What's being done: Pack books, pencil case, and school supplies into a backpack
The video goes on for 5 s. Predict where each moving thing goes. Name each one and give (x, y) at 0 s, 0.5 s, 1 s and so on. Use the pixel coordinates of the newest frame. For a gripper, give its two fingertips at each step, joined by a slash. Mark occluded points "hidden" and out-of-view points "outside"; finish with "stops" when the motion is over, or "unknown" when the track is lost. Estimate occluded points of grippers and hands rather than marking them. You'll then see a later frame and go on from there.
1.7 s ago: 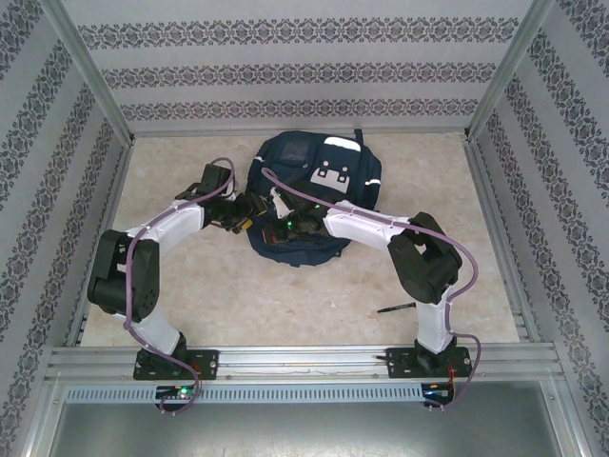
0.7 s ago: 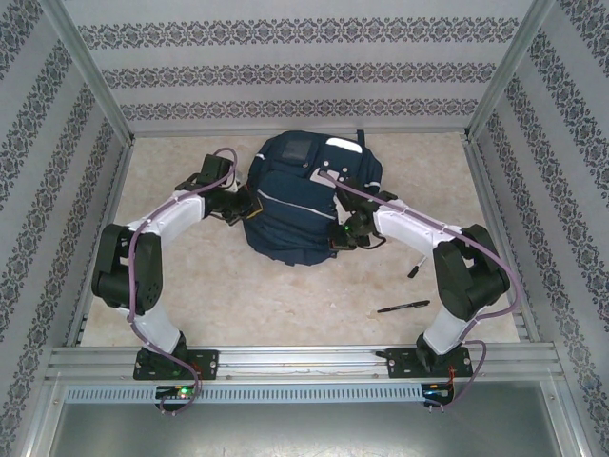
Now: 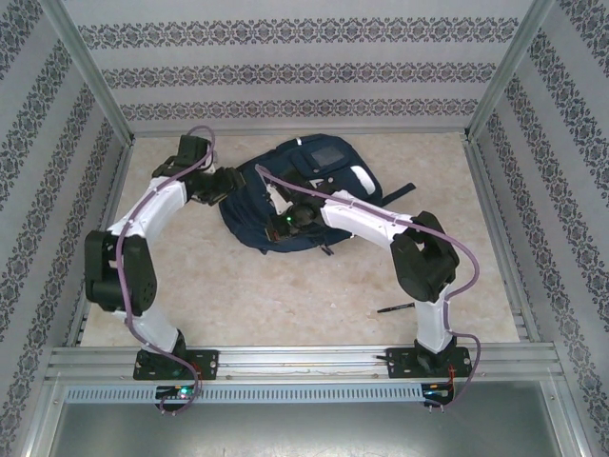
left gripper: (245, 187)/(242, 179) (248, 203)/(245, 197) (252, 211)/(249, 206) (260, 212)/(258, 201) (270, 211)/(269, 194) (273, 214)/(272, 199) (267, 221)/(265, 205) (265, 231)/(263, 216) (268, 236)/(265, 225) stops
right gripper: (270, 239)/(267, 231) (268, 244)/(265, 235) (294, 242)/(292, 234) (330, 230)/(329, 216) (349, 216)/(348, 195) (330, 242)/(322, 225) (301, 246)/(292, 237) (296, 236)/(290, 230) (302, 234)/(297, 229) stops

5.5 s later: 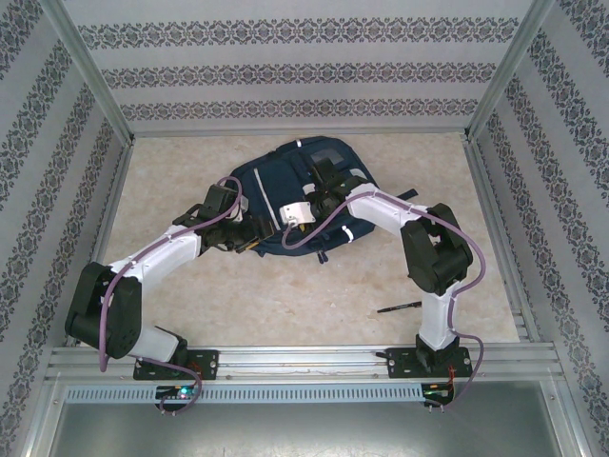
navy backpack: (301, 198) (301, 196) (295, 200) (289, 203) (290, 203) (290, 205) (290, 206) (290, 206) (290, 206) (290, 206) (295, 209)
left gripper: (272, 234)/(269, 226) (275, 230)/(272, 222) (275, 234)/(272, 226) (273, 228)/(271, 220) (272, 228)/(269, 220) (258, 230)/(255, 218) (263, 229)/(261, 216) (274, 227)/(272, 215) (277, 230)/(275, 221) (277, 228)/(275, 219) (241, 232)/(238, 218)
right gripper: (304, 230)/(300, 226) (300, 231)/(297, 226) (294, 223)/(291, 219) (287, 221)/(285, 216) (285, 223)/(283, 218) (285, 225)/(283, 220) (286, 225)/(284, 220) (286, 225)/(285, 220) (285, 223)/(284, 218) (285, 224)/(284, 219) (294, 231)/(292, 227)

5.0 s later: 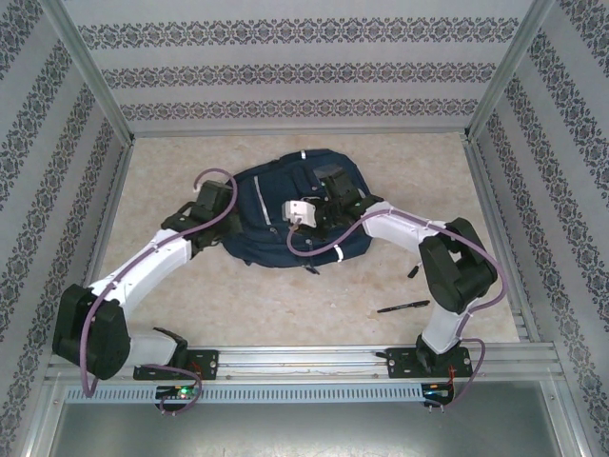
navy backpack: (295, 209) (295, 211) (295, 211) (295, 209) (295, 209) (305, 211) (313, 212) (315, 215) (319, 221) stops
left gripper: (241, 232)/(238, 218) (266, 237)/(263, 221) (286, 240)/(283, 224) (284, 238)/(282, 228) (281, 240)/(279, 230) (275, 241)/(274, 233) (271, 241)/(271, 235) (265, 235)/(266, 229) (269, 240)/(269, 234) (270, 241)/(270, 235) (253, 228)/(253, 218)
right gripper: (294, 231)/(292, 227) (296, 231)/(294, 227) (297, 231)/(295, 226) (295, 230)/(293, 225) (293, 230)/(291, 226) (286, 240)/(284, 235) (280, 245)/(278, 239) (288, 250)/(286, 245) (285, 255)/(283, 249) (285, 247)/(284, 241) (310, 258)/(308, 253)

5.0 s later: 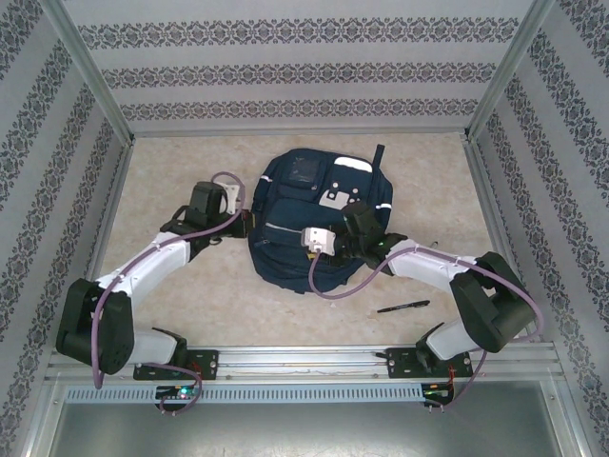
navy backpack: (319, 219) (319, 219) (318, 223) (317, 226) (317, 230) (313, 235) (312, 237) (312, 237) (313, 238) (315, 238) (318, 238)
left gripper: (253, 228)/(253, 218) (263, 246)/(264, 235) (264, 248)/(264, 240) (265, 251)/(264, 245) (264, 249)/(262, 245) (261, 246)/(259, 242) (257, 243)/(256, 239) (271, 242)/(269, 233) (296, 244)/(293, 225) (298, 242)/(296, 227) (295, 239)/(293, 231)
right gripper: (310, 258)/(308, 253) (279, 256)/(277, 250) (284, 254)/(282, 248) (288, 251)/(286, 246) (294, 254)/(292, 248) (298, 260)/(296, 254) (297, 254)/(294, 247) (295, 247)/(292, 234) (294, 247)/(293, 225) (331, 268)/(327, 246) (377, 296)/(370, 274)

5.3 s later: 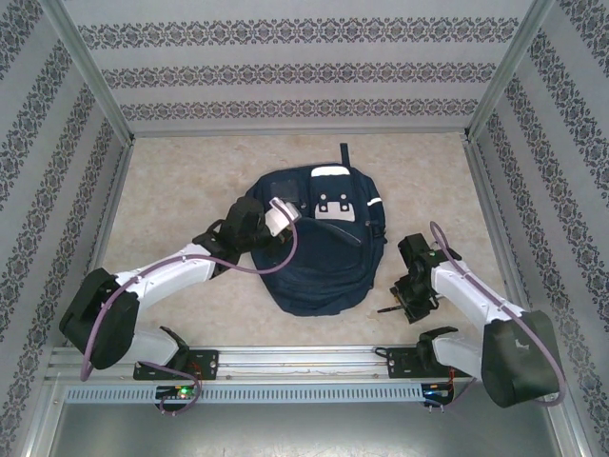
black pen: (403, 307) (403, 304) (378, 273) (344, 235) (338, 221) (337, 220) (337, 220) (337, 220) (337, 220) (333, 218) hidden
white marker with black cap: (422, 260) (422, 260) (422, 260) (422, 260) (422, 260) (422, 260) (422, 260) (423, 260) (423, 261) (384, 249) (346, 233)
left gripper: (293, 238)/(291, 233) (304, 243)/(304, 237) (308, 239)/(309, 233) (311, 235)/(311, 229) (311, 231)/(312, 225) (310, 230)/(311, 225) (310, 230)/(311, 225) (309, 230)/(310, 226) (309, 230)/(310, 226) (308, 225)/(309, 220) (309, 223)/(310, 219)
right gripper: (402, 310)/(393, 289) (402, 307)/(397, 296) (377, 277)/(374, 270) (350, 248)/(345, 233) (381, 251)/(371, 221) (423, 257)/(411, 229) (424, 263)/(412, 241) (425, 268)/(412, 252) (422, 268)/(415, 259) (382, 256)/(377, 248) (343, 241)/(338, 232)

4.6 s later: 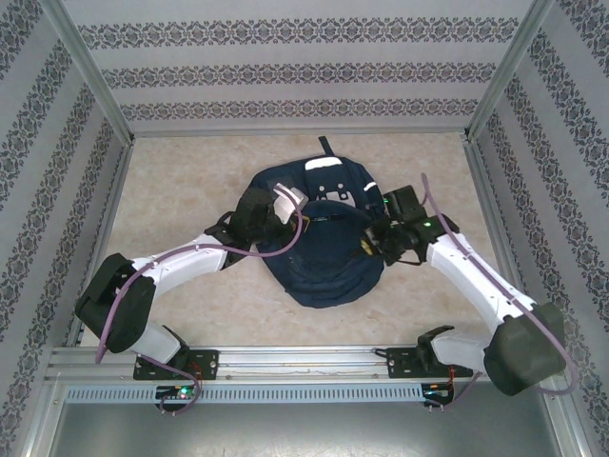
navy backpack: (320, 229) (326, 230) (326, 230) (327, 230) (323, 226) (310, 215) (296, 204) (297, 202) (294, 208) (282, 240) (278, 254)
white marker with black cap: (369, 244) (338, 229) hidden hidden hidden hidden hidden hidden hidden hidden hidden
left gripper: (307, 223)/(308, 218) (309, 224)/(310, 219) (320, 235)/(317, 224) (322, 249)/(318, 229) (310, 247)/(307, 233) (304, 254)/(303, 246) (296, 264)/(297, 254) (285, 246)/(288, 238) (290, 251)/(294, 246) (296, 282)/(300, 277) (299, 273)/(311, 258)
right gripper: (367, 251)/(363, 244) (334, 237)/(329, 228) (361, 256)/(348, 228) (387, 275)/(370, 244) (383, 269)/(369, 250) (370, 242)/(362, 235) (368, 215)/(359, 209) (370, 223)/(357, 215) (364, 246)/(350, 239) (366, 239)/(357, 233) (365, 237)/(350, 229)

